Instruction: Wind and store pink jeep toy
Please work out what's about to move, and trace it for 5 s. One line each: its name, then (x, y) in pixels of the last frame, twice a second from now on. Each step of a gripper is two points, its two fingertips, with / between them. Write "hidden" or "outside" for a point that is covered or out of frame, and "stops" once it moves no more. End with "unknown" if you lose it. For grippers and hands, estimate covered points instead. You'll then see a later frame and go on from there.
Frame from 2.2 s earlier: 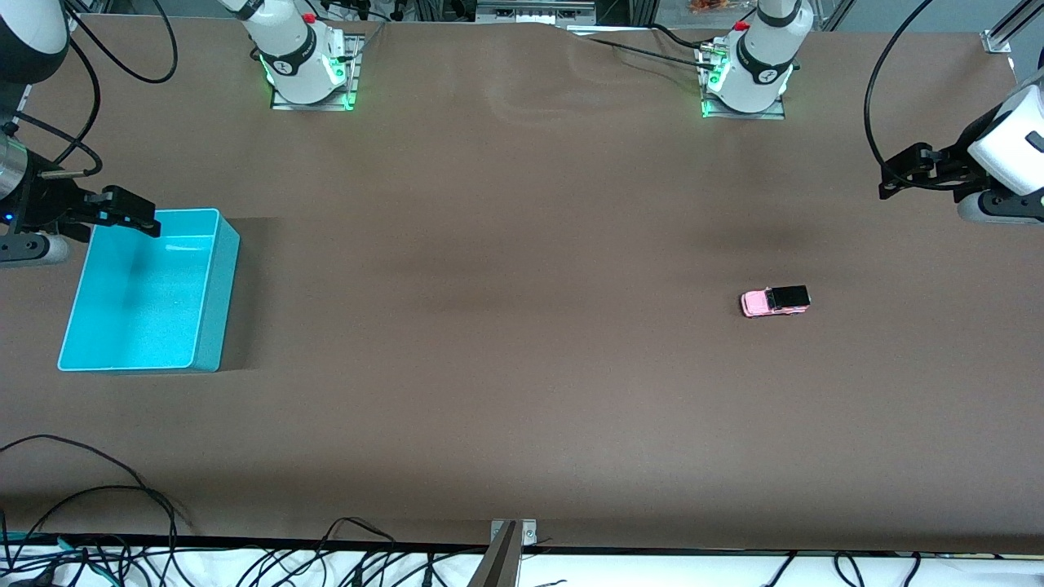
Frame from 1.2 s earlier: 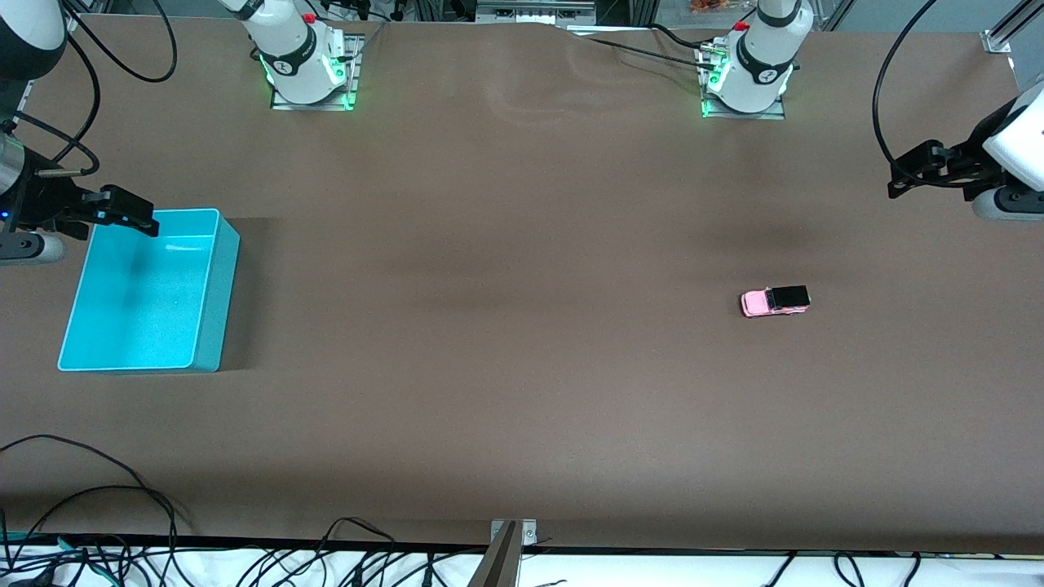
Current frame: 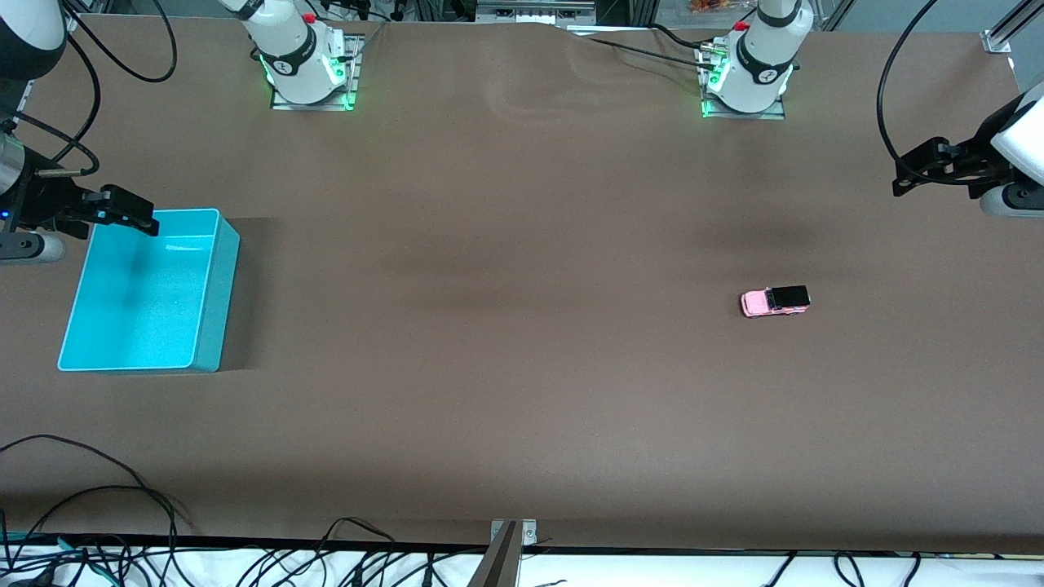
robot's left gripper: (899, 188)/(968, 190) (898, 188)/(968, 190) (898, 188)/(967, 190) (898, 188)/(967, 190) (897, 188)/(966, 190) (897, 188)/(966, 190) (897, 188)/(966, 190) (903, 188)/(972, 190) (921, 183)/(992, 183) stops

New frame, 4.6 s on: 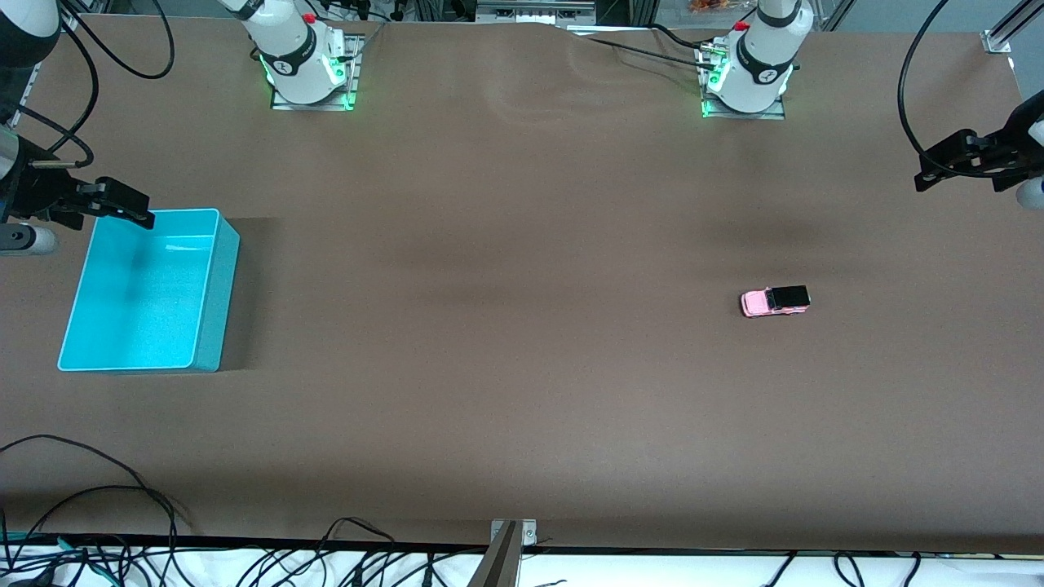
robot's left gripper: (921, 183)/(992, 183) (908, 188)/(978, 189) (882, 219)/(944, 218) (841, 263)/(894, 263) (799, 281)/(846, 282) (770, 275)/(813, 289) (788, 281)/(815, 317) (791, 285)/(805, 325) (784, 288)/(795, 326) (783, 301)/(789, 322) (775, 294)/(778, 316)

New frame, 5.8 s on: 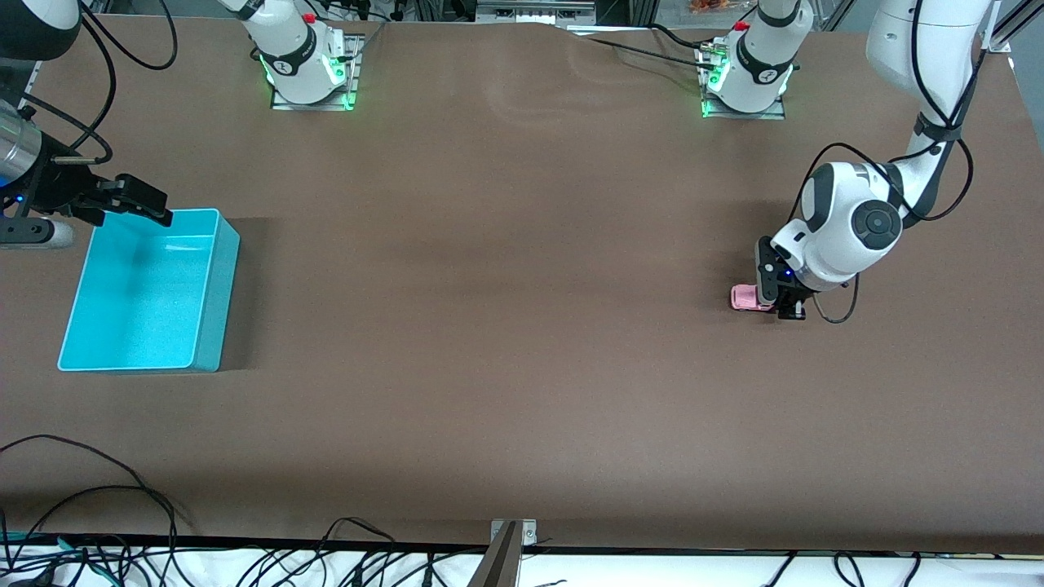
pink toy jeep: (765, 297) (797, 300) (837, 300) (856, 300) (845, 300) (816, 300) (742, 296) (634, 291) (507, 284) (386, 274) (264, 264)
robot's left gripper: (773, 289)/(775, 310) (805, 290)/(809, 311) (854, 291)/(859, 312) (869, 291)/(874, 312) (870, 289)/(877, 329) (944, 275)/(954, 325) (956, 277)/(974, 329) (925, 275)/(977, 322) (904, 264)/(965, 295) (880, 228)/(945, 240) (879, 190)/(943, 192)
robot's right gripper: (105, 220)/(166, 220) (104, 221)/(165, 221) (104, 221)/(165, 221) (104, 221)/(165, 221) (104, 221)/(165, 221) (105, 221)/(165, 221) (106, 224)/(167, 224) (118, 231)/(177, 231) (144, 248)/(200, 247) (172, 257)/(226, 255) (205, 265)/(257, 262)

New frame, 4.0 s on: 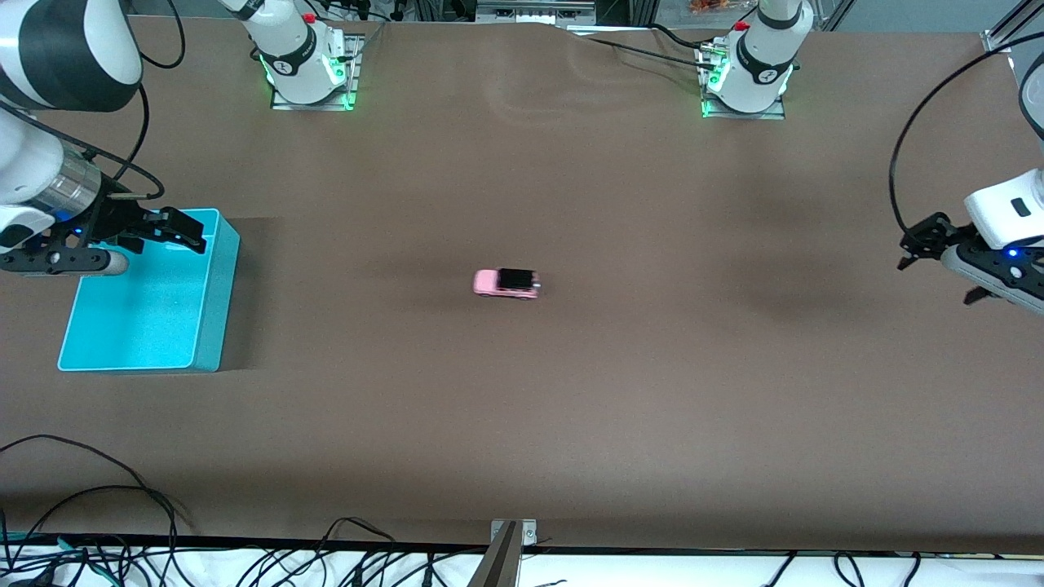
pink toy jeep: (507, 284) (386, 274) (264, 264) (264, 264) (264, 264) (264, 264) (264, 264) (266, 265) (257, 266) (207, 259) (173, 253)
robot's left gripper: (904, 264)/(965, 295) (880, 228)/(945, 240) (879, 190)/(943, 192) (878, 189)/(942, 190) (876, 188)/(938, 189) (881, 188)/(944, 189) stops
robot's right gripper: (144, 248)/(200, 247) (172, 257)/(226, 255) (205, 265)/(257, 262) (224, 275)/(272, 267) (240, 278)/(282, 253) (248, 279)/(277, 246) (248, 276)/(270, 242) (259, 274)/(274, 247) (252, 279)/(264, 259) (196, 271)/(207, 246) (161, 264)/(168, 239)

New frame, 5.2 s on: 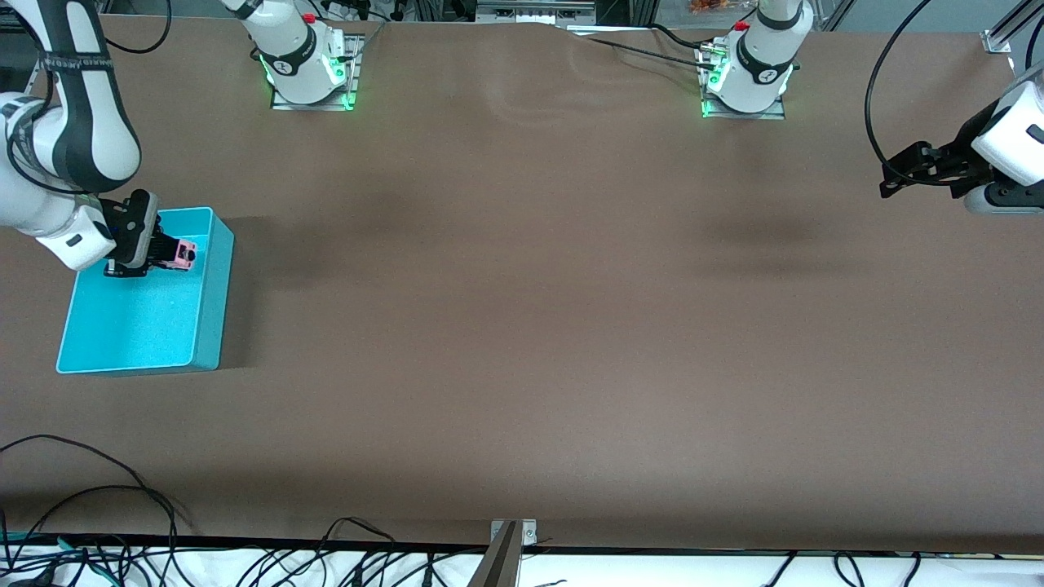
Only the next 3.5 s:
robot's left gripper: (886, 190)/(950, 190) (885, 190)/(949, 190) (859, 196)/(923, 199) stops
robot's right gripper: (162, 265)/(168, 241) (163, 271)/(168, 248) (172, 271)/(176, 249) (162, 283)/(171, 242) (126, 274)/(150, 231) (116, 257)/(158, 218) (81, 228)/(143, 218) (67, 205)/(131, 204)

